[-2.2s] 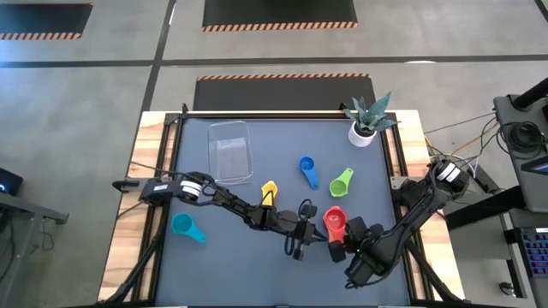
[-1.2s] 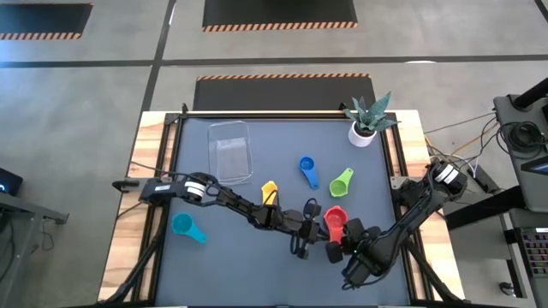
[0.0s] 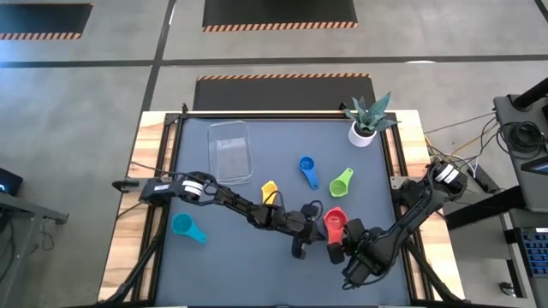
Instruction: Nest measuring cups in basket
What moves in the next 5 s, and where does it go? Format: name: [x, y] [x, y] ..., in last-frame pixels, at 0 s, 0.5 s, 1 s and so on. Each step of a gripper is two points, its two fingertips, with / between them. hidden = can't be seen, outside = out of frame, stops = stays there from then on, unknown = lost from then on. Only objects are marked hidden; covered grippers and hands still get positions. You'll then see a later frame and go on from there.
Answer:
robot's left gripper: [325, 239]/[325, 239] [322, 242]/[322, 242] [324, 242]/[324, 242] [327, 242]/[327, 242] [324, 242]/[324, 242] [306, 238]/[306, 238] [278, 231]/[278, 231] [250, 233]/[250, 233] [195, 222]/[195, 222] [186, 214]/[195, 218] [187, 211]/[198, 214]
robot's right gripper: [345, 244]/[345, 244] [342, 246]/[342, 246] [342, 245]/[342, 245] [340, 243]/[340, 243] [343, 244]/[343, 244] [339, 229]/[339, 229] [318, 202]/[318, 202] [310, 197]/[310, 197] stops

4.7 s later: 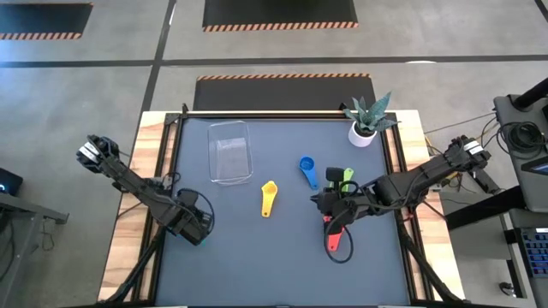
teal measuring cup: [188, 228] [188, 228] [189, 227] [190, 225] [190, 223] [202, 221] [231, 219] [271, 221] [301, 222] [316, 217] [326, 218]
robot's left gripper: [185, 212]/[196, 216] [185, 211]/[196, 213] [188, 216]/[198, 218] [191, 223]/[196, 224] [192, 224]/[193, 224] [199, 225]/[200, 225] [237, 219]/[237, 220] [282, 223]/[282, 223] [313, 228]/[313, 228] [327, 221]/[327, 221] [332, 226]/[332, 227]
robot's right gripper: [312, 198]/[312, 198] [312, 198]/[312, 198] [312, 198]/[312, 198] [312, 198]/[312, 198] [312, 198]/[312, 198] [319, 195]/[319, 195] [332, 204]/[332, 204] [336, 209]/[336, 209] [351, 198]/[351, 198] stops

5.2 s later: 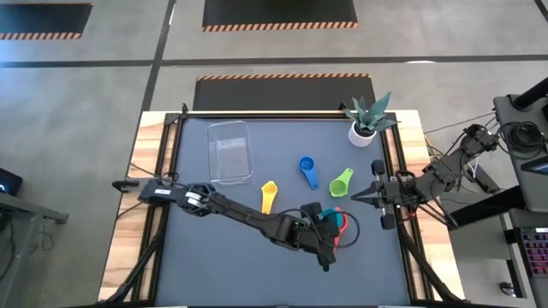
robot's left gripper: [334, 228]/[334, 228] [336, 227]/[337, 229] [338, 227]/[339, 229] [338, 226]/[340, 231] [339, 222]/[341, 233] [308, 210]/[309, 220] [285, 209]/[285, 217] [277, 217]/[277, 224] [264, 218]/[264, 219] [258, 198]/[258, 198] [259, 197]/[259, 197]
robot's right gripper: [354, 196]/[354, 196] [354, 196]/[354, 196] [354, 195]/[354, 195] [354, 195]/[354, 195] [354, 195]/[354, 195] [351, 198]/[351, 198] [341, 207]/[341, 207] [337, 209]/[337, 209] [328, 201]/[328, 201] [318, 205]/[318, 205] [312, 229]/[312, 229]

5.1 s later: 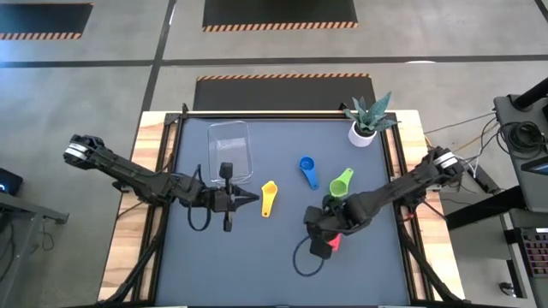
robot's right gripper: [313, 231]/[313, 231] [309, 227]/[309, 227] [309, 229]/[309, 229] [312, 234]/[312, 234] [308, 231]/[308, 231] [314, 237]/[314, 237] [315, 240]/[315, 240] [329, 242]/[329, 242] [321, 236]/[321, 236] [305, 205]/[305, 205] [298, 192]/[298, 192]

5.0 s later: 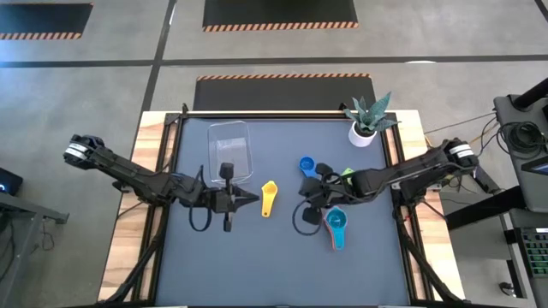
robot's left gripper: [259, 198]/[259, 198] [258, 200]/[258, 200] [250, 194]/[250, 194] [247, 191]/[247, 191] stops
robot's right gripper: [298, 192]/[298, 192] [307, 189]/[307, 189] [332, 190]/[332, 190] [341, 193]/[342, 190] [340, 194]/[342, 185] [340, 198]/[340, 188] [340, 199]/[339, 190] [340, 200]/[339, 195] [339, 196]/[339, 196] [334, 186]/[334, 186] [322, 202]/[322, 202]

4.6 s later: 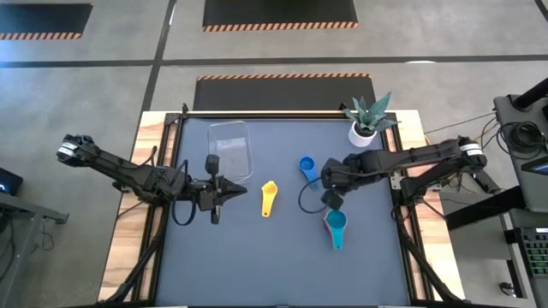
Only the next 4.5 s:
robot's right gripper: [332, 185]/[332, 185] [321, 208]/[321, 208] [330, 227]/[330, 227] [327, 222]/[328, 222] [328, 221]/[328, 221] [328, 222]/[328, 222] [329, 223]/[331, 223] [326, 224]/[333, 221] [349, 217]/[349, 217] [355, 221]/[355, 221]

